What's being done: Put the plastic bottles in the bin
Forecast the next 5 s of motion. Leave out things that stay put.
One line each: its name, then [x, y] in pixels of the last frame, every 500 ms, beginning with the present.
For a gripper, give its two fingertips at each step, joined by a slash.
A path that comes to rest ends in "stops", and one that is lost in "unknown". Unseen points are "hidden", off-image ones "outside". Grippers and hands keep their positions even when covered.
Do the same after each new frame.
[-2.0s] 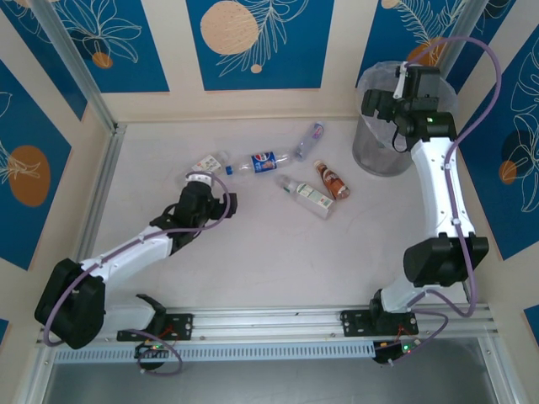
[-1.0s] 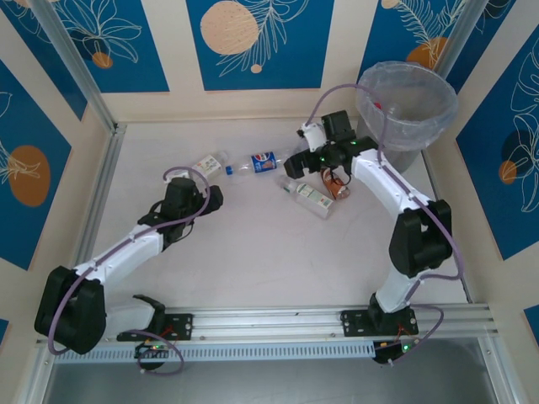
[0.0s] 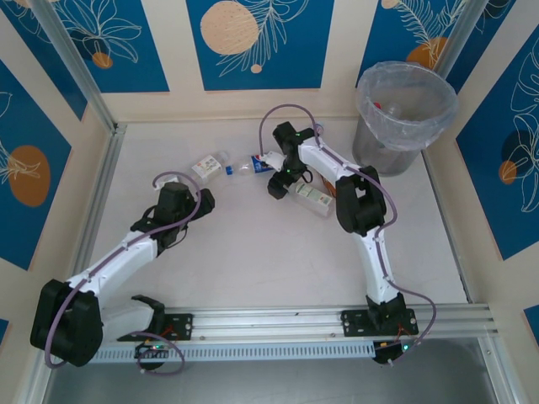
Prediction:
clear bottle with green and white label: [307, 197] [308, 197] [309, 195] [311, 192] [313, 189] [315, 183] [319, 173] [330, 154] [346, 123] hidden hidden
robot's left gripper: [179, 208]/[205, 196] [179, 208]/[205, 196] [178, 209]/[204, 197] [179, 211]/[204, 199] [180, 211]/[206, 199] [185, 210]/[210, 198] [188, 209]/[213, 197] [194, 209]/[218, 198] stops
robot's right gripper: [277, 194]/[289, 179] [283, 197]/[293, 181] [287, 194]/[292, 185] [286, 190]/[290, 183] [287, 184]/[292, 176] [287, 172]/[293, 165] [289, 158]/[297, 151] [307, 132]/[316, 125] [328, 91]/[339, 86] [361, 44]/[374, 40] [374, 45]/[387, 41]

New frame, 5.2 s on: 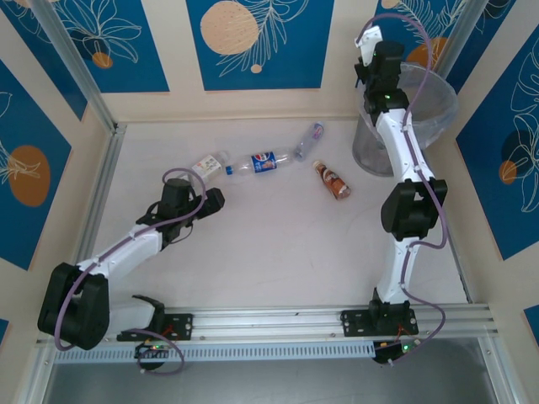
robot's left gripper: [194, 207]/[218, 196] [194, 208]/[218, 197] [195, 209]/[219, 198] [195, 209]/[219, 198] [196, 208]/[220, 197] [195, 206]/[220, 196] [197, 200]/[222, 191] [190, 177]/[219, 176] [179, 170]/[206, 178] [179, 173]/[202, 185] [183, 183]/[203, 196]
robot's right gripper: [372, 54]/[384, 49] [370, 69]/[384, 62] [376, 75]/[400, 68] [373, 79]/[406, 73] [378, 77]/[413, 74] [376, 89]/[412, 91] [363, 115]/[398, 120] [349, 151]/[380, 156] [350, 160]/[380, 165] [352, 160]/[382, 167] [353, 165]/[383, 171]

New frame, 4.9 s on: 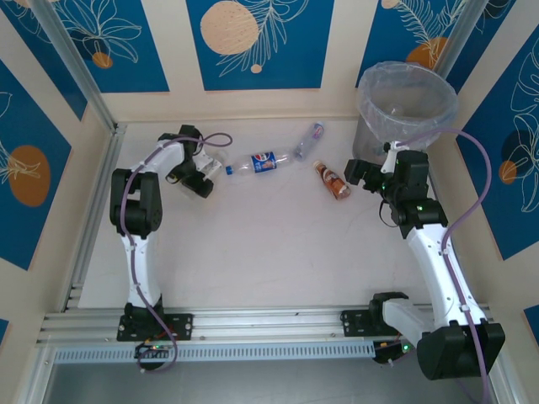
square clear bottle with white label: [202, 170] [203, 170] [201, 165] [201, 166] [213, 165] [238, 164] [268, 175] [283, 187] [286, 189] [289, 190] [291, 190]
robot's left gripper: [183, 182]/[203, 194] [186, 187]/[200, 196] [185, 185]/[201, 192] [189, 194]/[206, 196] [197, 192]/[216, 195] [223, 188]/[242, 195] [250, 197]/[266, 210] [262, 202]/[275, 219] [264, 203]/[277, 219] [268, 201]/[281, 217] [270, 202]/[284, 218]
robot's right gripper: [353, 164]/[383, 170] [353, 165]/[383, 171] [351, 165]/[381, 172] [347, 172]/[376, 179] [343, 170]/[369, 179] [334, 168]/[358, 177] [315, 167]/[333, 174] [300, 160]/[313, 165] [300, 162]/[314, 168] [295, 169]/[307, 174] [293, 173]/[301, 175]

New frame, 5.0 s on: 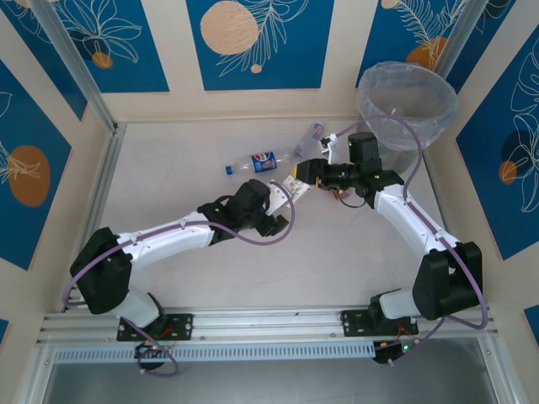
square clear bottle with white label: [291, 190] [301, 180] [324, 155] [371, 113] [403, 98] hidden hidden hidden hidden [419, 114] [424, 113]
robot's left gripper: [271, 202]/[284, 218] [272, 197]/[292, 221] [245, 186]/[271, 204] [235, 185]/[263, 198] [233, 186]/[262, 197] [234, 188]/[262, 199] [234, 188]/[262, 200] [233, 189]/[262, 200] [233, 190]/[261, 201] [237, 191]/[265, 201] [238, 192]/[265, 202]
robot's right gripper: [293, 173]/[301, 175] [300, 168]/[307, 171] [330, 135]/[341, 136] [375, 92]/[392, 92] [405, 77]/[424, 75] [396, 84]/[421, 76] [393, 79]/[427, 69] [389, 98]/[428, 99] [412, 114]/[443, 126] [423, 108]/[432, 111] [408, 88]/[421, 87]

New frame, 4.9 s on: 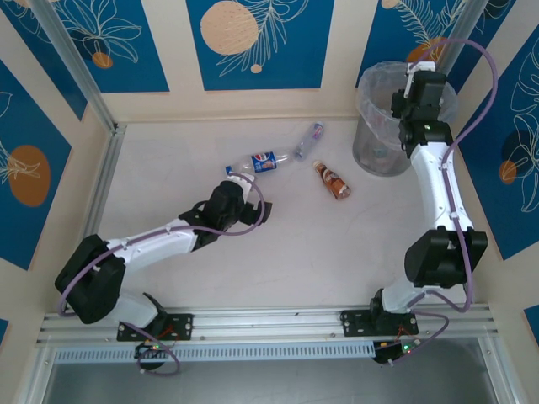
brown coffee bottle: [333, 181] [333, 181] [333, 181] [333, 181] [333, 181] [333, 181] [334, 175] [338, 161] [341, 147] [369, 112] [399, 91]
robot's left gripper: [238, 192]/[265, 202] [234, 191]/[262, 199] [213, 190]/[242, 188] [211, 194]/[239, 190] [210, 196]/[238, 191] [209, 196]/[238, 191] [209, 197]/[237, 192] [209, 197]/[237, 192] [210, 194]/[238, 189] stops
robot's right gripper: [409, 94]/[420, 94] [374, 102]/[393, 103] [319, 137]/[341, 136] [312, 162]/[339, 158] [319, 177]/[341, 171] [322, 185]/[344, 179] [323, 186]/[340, 182] [327, 178]/[342, 175] [332, 149]/[348, 146] [359, 112]/[376, 112] [395, 89]/[413, 90]

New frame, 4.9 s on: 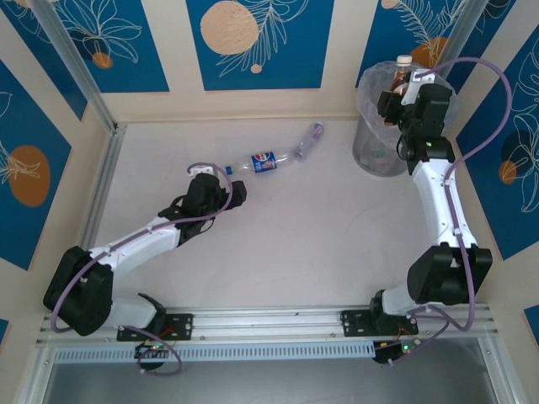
brown coffee bottle: [398, 92] [402, 85] [408, 81] [408, 109] [407, 109] hidden [408, 109] stops
robot's left gripper: [211, 193]/[238, 186] [213, 196]/[240, 189] [216, 196]/[243, 188] [216, 196]/[243, 189] [216, 195]/[243, 188] [217, 195]/[244, 190] [223, 172]/[250, 177] [226, 160]/[246, 176] [235, 160]/[248, 180] [241, 164]/[250, 181] [242, 168]/[249, 180]
robot's right gripper: [388, 94]/[406, 96] [396, 87]/[415, 86] [401, 81]/[421, 79] [394, 89]/[427, 88] [383, 92]/[416, 92] [375, 99]/[408, 103] [359, 117]/[392, 121] [352, 137]/[381, 142] [354, 140]/[381, 147] [353, 143]/[380, 150] [353, 146]/[381, 154]

